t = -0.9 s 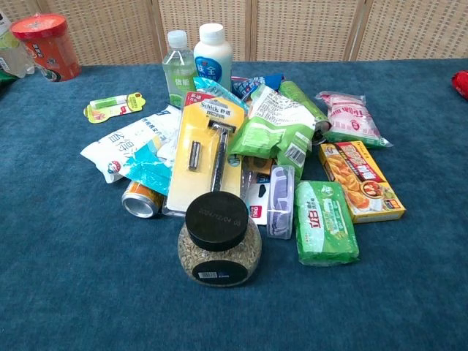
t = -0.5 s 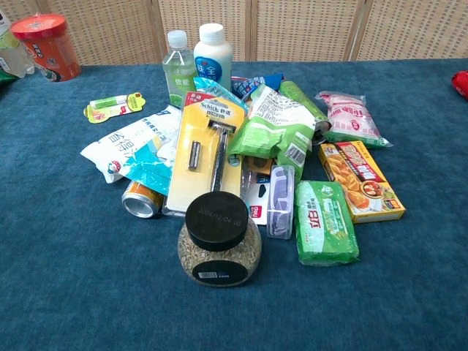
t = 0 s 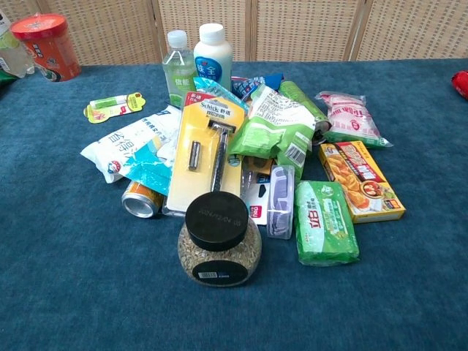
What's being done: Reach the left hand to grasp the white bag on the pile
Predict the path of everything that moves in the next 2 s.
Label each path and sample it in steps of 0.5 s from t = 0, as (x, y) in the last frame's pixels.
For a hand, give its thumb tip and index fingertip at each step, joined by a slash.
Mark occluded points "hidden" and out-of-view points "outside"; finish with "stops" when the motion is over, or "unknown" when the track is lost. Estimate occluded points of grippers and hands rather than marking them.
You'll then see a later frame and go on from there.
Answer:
white plastic bag with printed text: (135, 142) (135, 142) (136, 140) (135, 130) (119, 113)
left robot hand: outside (83, 167)/(100, 105) (114, 172)/(132, 117) (123, 164)/(144, 120) (107, 131)/(115, 111)

